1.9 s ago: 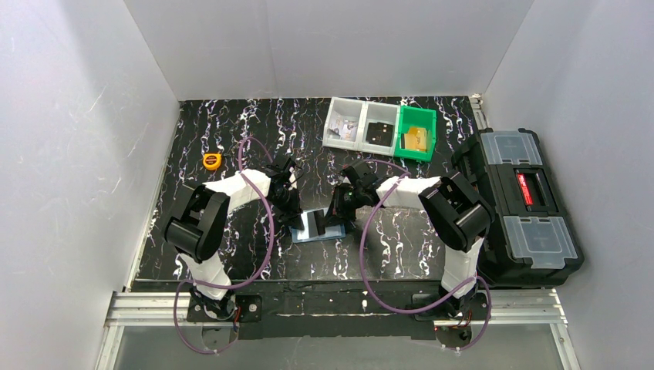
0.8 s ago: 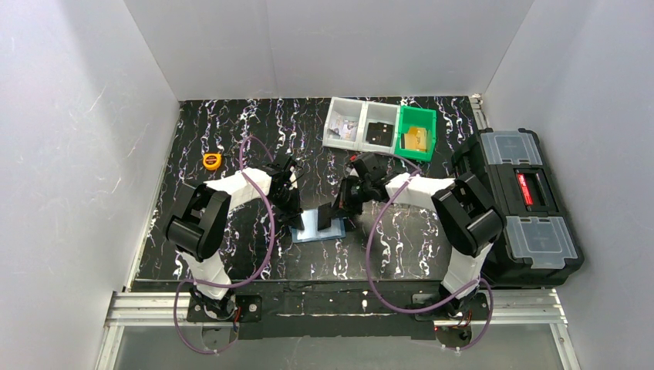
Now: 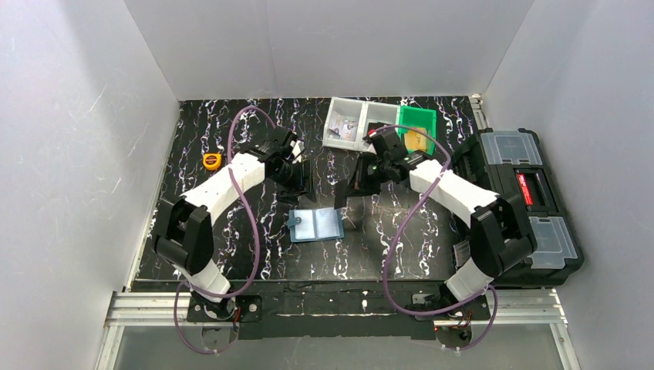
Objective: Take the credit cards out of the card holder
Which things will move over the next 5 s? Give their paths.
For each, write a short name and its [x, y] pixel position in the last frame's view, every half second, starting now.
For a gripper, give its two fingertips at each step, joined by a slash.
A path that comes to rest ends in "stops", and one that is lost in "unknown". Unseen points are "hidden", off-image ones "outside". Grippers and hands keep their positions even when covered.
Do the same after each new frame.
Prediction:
black credit card: [341, 194] [365, 153] [386, 116] [379, 133] stops
robot's left gripper: [302, 203]/[316, 200] [297, 202]/[318, 198] [296, 203]/[317, 200] [296, 204]/[317, 201] [302, 211]/[323, 210] [316, 228]/[329, 230] [318, 227]/[331, 229] [320, 226]/[334, 228] [323, 228]/[325, 228] [323, 229]/[323, 229] [319, 232]/[319, 232]
robot's right gripper: [345, 193]/[345, 193] [382, 133]/[382, 133] [387, 117]/[387, 117] [375, 117]/[387, 125] [382, 138]/[398, 151] [386, 187]/[403, 200] [382, 193]/[398, 205] [373, 198]/[390, 209] [366, 204]/[383, 214] [349, 216]/[360, 221] [336, 216]/[344, 219]

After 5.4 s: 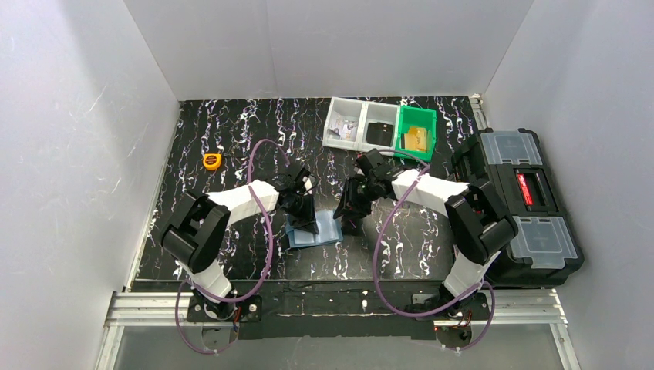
blue card holder: [314, 229] [316, 229] [317, 229] [320, 229] [327, 230] stops
robot's left gripper: [320, 232]/[320, 232] [322, 231]/[322, 231] [322, 231]/[322, 231] [316, 226]/[322, 224] [311, 228]/[311, 228] [305, 225]/[306, 225] [300, 220]/[302, 220] [314, 217]/[316, 217] [326, 226]/[326, 226] stops
robot's right gripper: [333, 216]/[340, 219] [331, 223]/[336, 225] [329, 226]/[333, 228] [336, 228]/[336, 228] [339, 226]/[339, 226] [315, 228]/[315, 228] [308, 226]/[320, 229] [318, 219]/[331, 222] [341, 230]/[345, 231] stops

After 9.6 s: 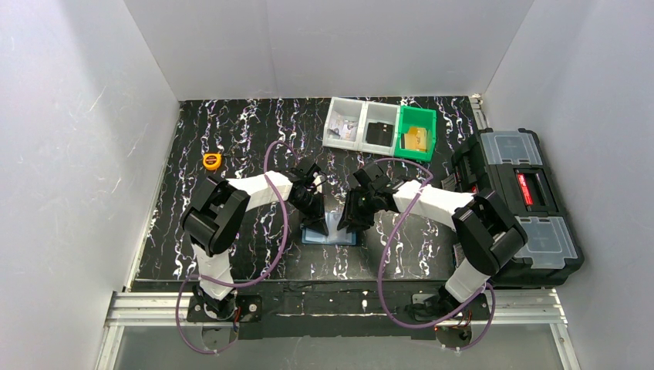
silver credit card with black stripe: [338, 227] [337, 227] [337, 226] [336, 225] [330, 224] [326, 219] stops
robot's left gripper: [329, 233]/[329, 233] [329, 233]/[329, 233] [329, 233]/[329, 233] [327, 233]/[328, 233] [321, 231]/[322, 230] [315, 223]/[317, 223] [312, 222]/[314, 221] [319, 216]/[320, 216] [317, 220]/[318, 220] stops
robot's right gripper: [337, 227]/[346, 230] [338, 228]/[347, 231] [340, 231]/[346, 234] [342, 229]/[342, 229] [348, 225]/[348, 225] [326, 214]/[334, 216] [311, 208]/[330, 214] [328, 218]/[340, 222] [329, 218]/[335, 220] [330, 220]/[337, 224] [332, 222]/[335, 224]

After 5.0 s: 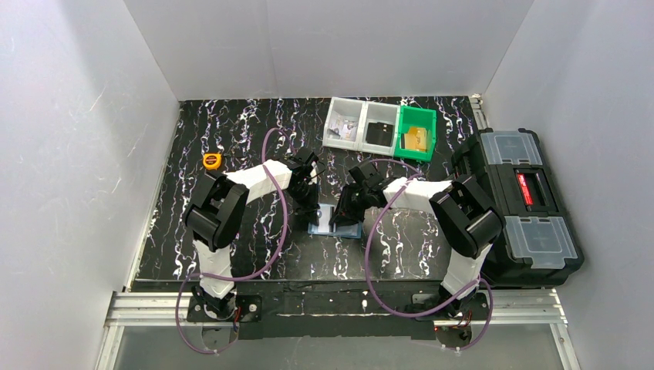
silver credit card with black stripe: [326, 218] [327, 218] [329, 219] [329, 219] [333, 219] [342, 219] [351, 210] [366, 187] [380, 144] [382, 123] [376, 132]
robot's left gripper: [320, 223]/[320, 223] [320, 224]/[320, 224] [320, 224]/[320, 224] [321, 225]/[321, 225] [321, 225]/[321, 225] [320, 227]/[320, 227] [315, 231]/[316, 231] [308, 207]/[333, 204] stops
robot's right gripper: [330, 222]/[335, 224] [333, 224]/[334, 224] [338, 224]/[338, 224] [333, 223]/[337, 225] [339, 223]/[339, 223] [348, 223]/[348, 223] [356, 211]/[356, 211] [374, 185]/[374, 185] [386, 133]/[386, 133] [381, 123]/[381, 123] [373, 116]/[387, 124]

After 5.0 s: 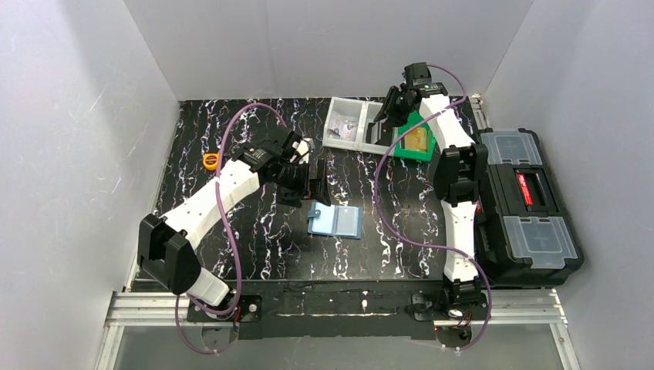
blue card holder: [335, 221] [335, 221] [335, 221] [335, 221] [335, 221] [335, 221] [333, 228] [333, 232] [334, 232] [335, 232] [349, 231]
robot's left gripper: [305, 205]/[331, 203] [304, 207]/[330, 205] [307, 212]/[333, 210] [331, 221]/[350, 222] [341, 223]/[353, 225] [341, 224]/[348, 225] [344, 226]/[344, 226] [340, 234]/[340, 234] [339, 235]/[339, 235] [340, 234]/[340, 234] [329, 234]/[340, 230]
robot's right gripper: [376, 118]/[384, 123] [374, 115]/[391, 126] [375, 152]/[393, 164] [386, 196]/[404, 208] [388, 203]/[405, 215] [387, 204]/[404, 216] [384, 207]/[399, 217] [366, 215]/[378, 222] [351, 227]/[359, 231] [347, 228]/[351, 230] [350, 229]/[350, 229]

